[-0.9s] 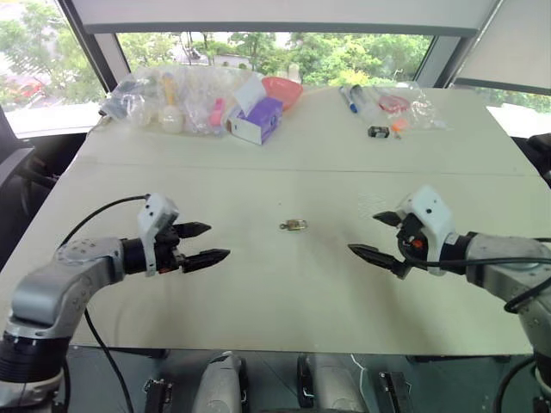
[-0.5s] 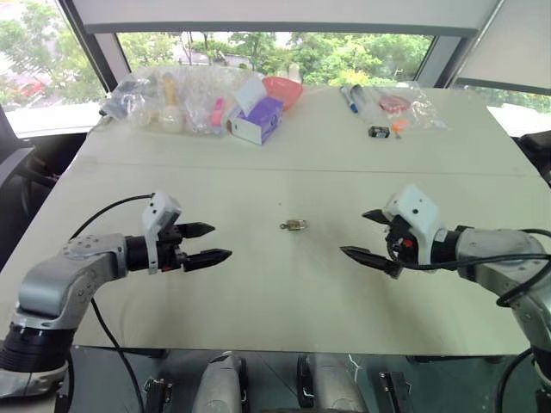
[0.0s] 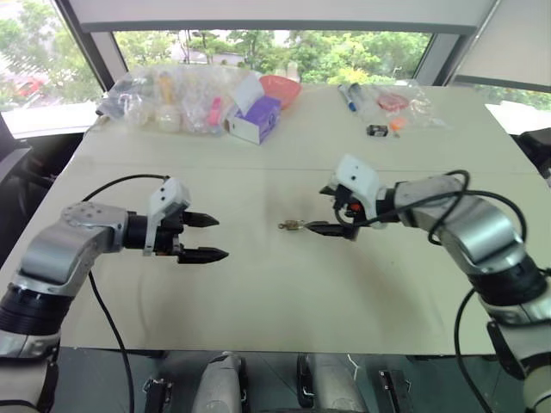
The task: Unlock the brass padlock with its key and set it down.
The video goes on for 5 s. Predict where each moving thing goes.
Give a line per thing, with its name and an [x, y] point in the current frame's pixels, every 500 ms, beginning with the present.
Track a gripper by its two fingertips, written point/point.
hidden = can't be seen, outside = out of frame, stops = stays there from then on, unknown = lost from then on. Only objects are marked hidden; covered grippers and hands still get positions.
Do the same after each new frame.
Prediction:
brass padlock: [295, 225] [295, 225] [291, 218] [276, 189] [275, 182] [277, 186] [276, 186] [275, 184] [273, 179] stops
small metal key: [282, 226] [282, 226] [278, 219] [263, 189] [261, 181] [263, 185] [262, 185] [261, 184] hidden hidden hidden
left gripper: [220, 223]/[229, 255] [224, 218]/[235, 248] [236, 200]/[249, 223] [250, 178]/[261, 191] [257, 178]/[263, 185] [266, 183]/[268, 186] [260, 183]/[264, 192] [261, 176]/[266, 187] [269, 174]/[274, 183] stops
right gripper: [319, 192]/[304, 225] [295, 211]/[287, 237] [286, 212]/[283, 225] [269, 183]/[267, 196] [268, 175]/[266, 188] [269, 179]/[268, 192] [269, 179]/[268, 193] [268, 177]/[267, 190] [268, 172]/[265, 189] [275, 159]/[265, 193] [311, 140]/[283, 176]

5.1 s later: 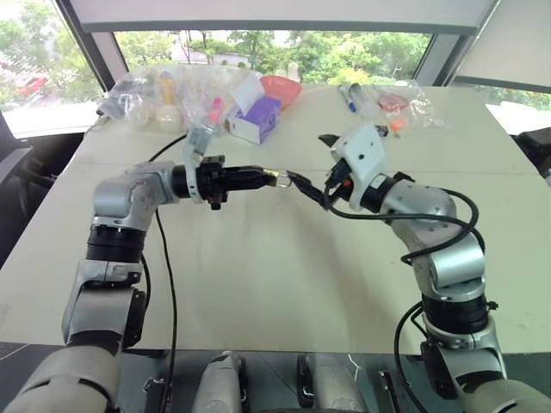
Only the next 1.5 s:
brass padlock: [276, 178] [275, 185] [289, 200] [318, 224]
left gripper: [269, 172]/[275, 180] [270, 175]/[277, 182] [286, 193]/[291, 198] [317, 216]/[319, 220]
right gripper: [318, 137]/[287, 172] [320, 158]/[292, 193] [353, 200]/[326, 230] [351, 227]/[327, 257]

